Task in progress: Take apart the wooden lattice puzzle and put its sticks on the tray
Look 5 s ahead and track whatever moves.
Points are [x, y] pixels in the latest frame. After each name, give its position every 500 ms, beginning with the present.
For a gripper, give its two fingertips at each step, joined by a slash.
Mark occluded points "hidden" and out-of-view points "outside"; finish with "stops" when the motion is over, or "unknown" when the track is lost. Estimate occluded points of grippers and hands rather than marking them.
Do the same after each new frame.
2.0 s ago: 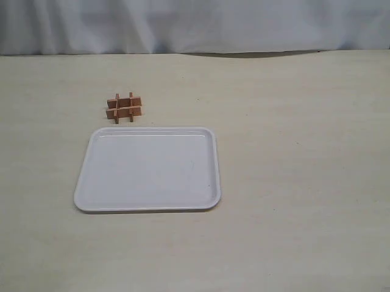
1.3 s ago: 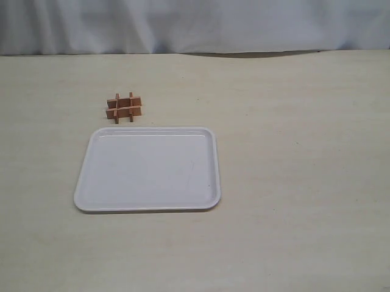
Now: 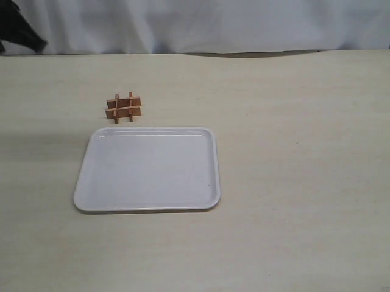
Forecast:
notched wooden stick 1: [124, 113] [124, 113] [124, 113] [124, 113] [124, 113] [125, 113] [127, 113] [134, 107] [142, 99] [157, 122] [163, 150]
notched wooden stick 2: [124, 103] [124, 103] [124, 103] [124, 103] [124, 103] [124, 103] [124, 103] [130, 101] [131, 104] [132, 105] hidden
notched wooden stick 3: [116, 109] [116, 109] [116, 109] [116, 109] [116, 109] [117, 109] [118, 109] [123, 108] [124, 109] [125, 110] hidden
notched wooden stick 4: [131, 107] [131, 107] [131, 107] [131, 107] [131, 107] [131, 107] [132, 107] [138, 109] [139, 109] [139, 109] hidden
robot's left gripper: [20, 24]/[20, 24] [87, 101]/[87, 101] [90, 104]/[91, 111] [93, 111]/[91, 124] [100, 103]/[100, 116] [106, 103]/[106, 117] [114, 105]/[114, 117] [117, 113]/[117, 116] [114, 92]/[114, 95] [155, 136]/[154, 139] [151, 135]/[147, 154]

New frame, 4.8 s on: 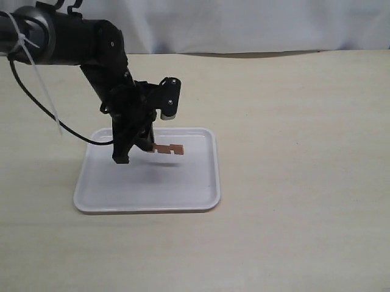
notched wooden stick 2: hidden [132, 105] [132, 105] [132, 105] [132, 105] [133, 105] [133, 105] [133, 101] [116, 100] [119, 167] [118, 151]
robot's left gripper: [149, 147]/[148, 150] [146, 109]/[143, 139] [94, 75]/[105, 100] [107, 85]/[110, 111] [117, 91]/[122, 109] [118, 97]/[123, 114] [120, 104]/[121, 107] [121, 98]/[121, 100] [100, 99]/[101, 101] [100, 165]/[101, 167] [100, 154]/[101, 156]

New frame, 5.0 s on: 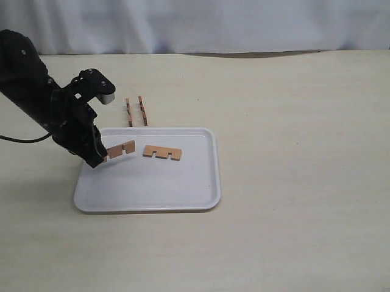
notched wooden stick 2: [118, 151] [116, 154] [114, 157] stops
notched wooden stick 3: [129, 113] [129, 113] [129, 113] [129, 113] [129, 113] hidden [134, 83] [129, 147] [133, 182] [139, 193] [139, 193]
notched wooden stick 4: [143, 111] [143, 111] [143, 111] [143, 111] [143, 111] [148, 111] [169, 114] stops
robot's left gripper: [100, 154]/[101, 156] [94, 128]/[111, 150] [101, 76]/[129, 85] [123, 99]/[143, 104] [124, 108]/[143, 113] [124, 117]/[141, 124] [129, 92]/[131, 93] [120, 148]/[121, 149] [123, 176]/[126, 183] [119, 104]/[143, 122] [150, 78]/[177, 89]

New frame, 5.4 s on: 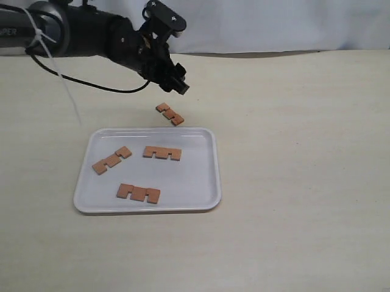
notched wooden stick 4: [169, 114] [169, 114] [169, 114] [169, 114] [163, 110] [161, 109] [161, 109] [161, 109] [161, 108] hidden hidden
robot's left gripper: [161, 60]/[183, 80] [155, 72]/[180, 94] [160, 92]/[187, 115] [159, 100]/[185, 123] [170, 110]/[175, 114] [173, 107]/[173, 107] [165, 106]/[181, 115] [165, 108]/[180, 117] [167, 114]/[173, 118] [184, 99]/[191, 105] [195, 187]/[197, 197]

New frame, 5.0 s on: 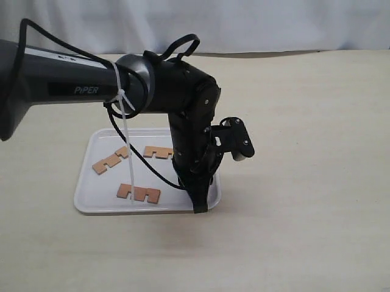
robot's left gripper: [195, 187]/[197, 197] [194, 185]/[196, 196] [178, 153]/[187, 192] [132, 118]/[133, 118] outside outside outside outside outside outside outside

